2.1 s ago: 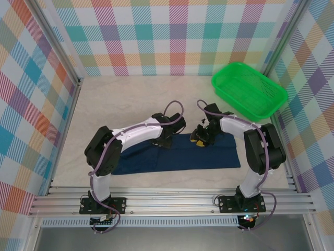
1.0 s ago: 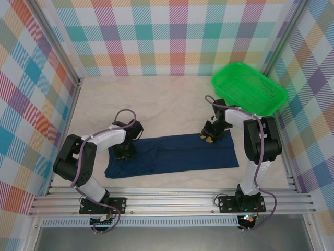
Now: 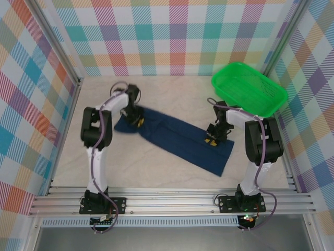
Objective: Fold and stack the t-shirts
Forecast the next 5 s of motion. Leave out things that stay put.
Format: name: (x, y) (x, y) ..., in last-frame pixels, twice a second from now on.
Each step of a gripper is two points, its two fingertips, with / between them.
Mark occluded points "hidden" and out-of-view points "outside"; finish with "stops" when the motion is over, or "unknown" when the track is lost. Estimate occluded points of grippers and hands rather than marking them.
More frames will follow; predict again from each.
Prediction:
navy blue t-shirt: (177, 139) (168, 134) (162, 130) stops
robot's left gripper: (139, 126)/(141, 124) (152, 98)/(153, 97) (147, 94)/(151, 88) (132, 131)/(138, 125) (137, 185)/(144, 179) (142, 185)/(146, 181) (144, 178)/(144, 178) (142, 182)/(142, 182) (140, 182)/(141, 181) (138, 184)/(144, 180) (142, 182)/(143, 182)
robot's right gripper: (207, 142)/(211, 144) (178, 160)/(182, 163) (168, 153)/(174, 157) (185, 159)/(192, 163) (183, 170)/(190, 173) (183, 172)/(189, 175) (184, 173)/(184, 173) (180, 176)/(187, 180) (181, 179)/(183, 180) (180, 175)/(180, 175) (180, 179)/(180, 179)

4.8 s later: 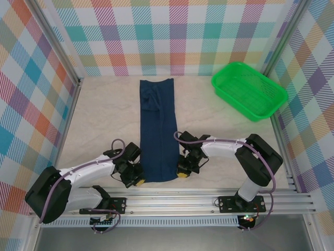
navy blue t-shirt: (160, 131) (159, 128) (158, 120) (158, 114) (158, 113) (158, 114) (161, 124) (165, 137) stops
robot's left gripper: (142, 182)/(142, 182) (143, 177)/(143, 177) (144, 135)/(145, 135) (143, 119)/(143, 119) (137, 113)/(141, 109) (148, 121)/(149, 119) (146, 141)/(147, 140) (146, 120)/(150, 116) (151, 113)/(154, 110) (149, 111)/(153, 109) (151, 108)/(151, 108)
robot's right gripper: (180, 176)/(180, 176) (177, 176)/(177, 176) (173, 137)/(173, 137) (173, 118)/(173, 118) (173, 107)/(178, 111) (168, 116)/(169, 117) (171, 141)/(173, 142) (174, 144)/(177, 146) stops

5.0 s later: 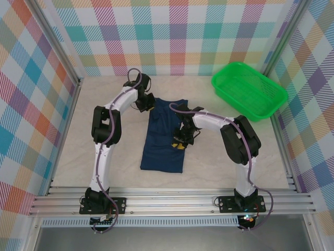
navy blue t-shirt: (165, 137) (165, 137) (165, 137) (165, 137) (165, 137) (166, 137) (166, 137) (165, 137) (164, 139) (165, 129) (165, 125)
robot's left gripper: (151, 108)/(151, 108) (150, 107)/(151, 106) (134, 125)/(140, 122) (138, 169)/(144, 166) (143, 167)/(145, 166) (145, 166)/(145, 166) (146, 167)/(146, 167) (147, 170)/(147, 170) (148, 159)/(148, 159) (144, 123)/(144, 123) (141, 109)/(145, 104)
robot's right gripper: (174, 146)/(178, 148) (174, 147)/(178, 149) (178, 145)/(185, 148) (182, 171)/(190, 176) (181, 171)/(188, 176) (178, 166)/(184, 171) (179, 171)/(183, 174) (179, 167)/(179, 167) (182, 162)/(182, 162) (178, 120)/(178, 120) (170, 95)/(175, 101)

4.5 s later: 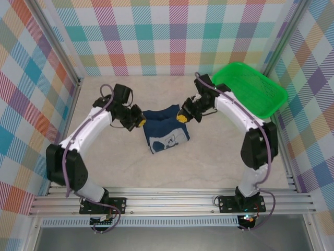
navy blue t-shirt: (165, 129) (165, 125) (164, 122) (161, 118) (151, 117) (151, 117) (148, 114) (112, 97) (103, 92) stops
robot's left gripper: (143, 122)/(144, 122) (140, 110)/(144, 104) (158, 116)/(161, 112) (159, 124)/(162, 121) (129, 115)/(134, 110) (150, 137)/(155, 127) (152, 133)/(152, 128) (115, 110)/(115, 106) (109, 106)/(109, 99) (103, 87)/(103, 85) (115, 100)/(116, 98)
robot's right gripper: (178, 119)/(178, 119) (171, 96)/(175, 102) (177, 102)/(180, 105) (174, 120)/(175, 122) (157, 119)/(159, 122) (183, 106)/(187, 111) (190, 119)/(195, 124) (195, 125)/(199, 131) (194, 126)/(199, 132) (192, 119)/(198, 125) (193, 122)/(199, 128)

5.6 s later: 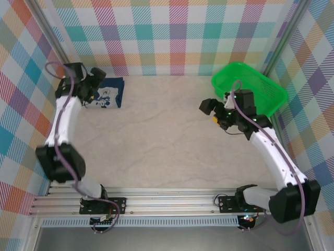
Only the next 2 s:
robot's left gripper: (93, 93)/(103, 77) (78, 126)/(95, 113) (97, 137)/(114, 131) (97, 131)/(114, 125) (101, 126)/(118, 122)
robot's right gripper: (200, 107)/(212, 118) (213, 97)/(227, 105) (225, 134)/(243, 136) (223, 122)/(240, 124) (223, 121)/(240, 122)

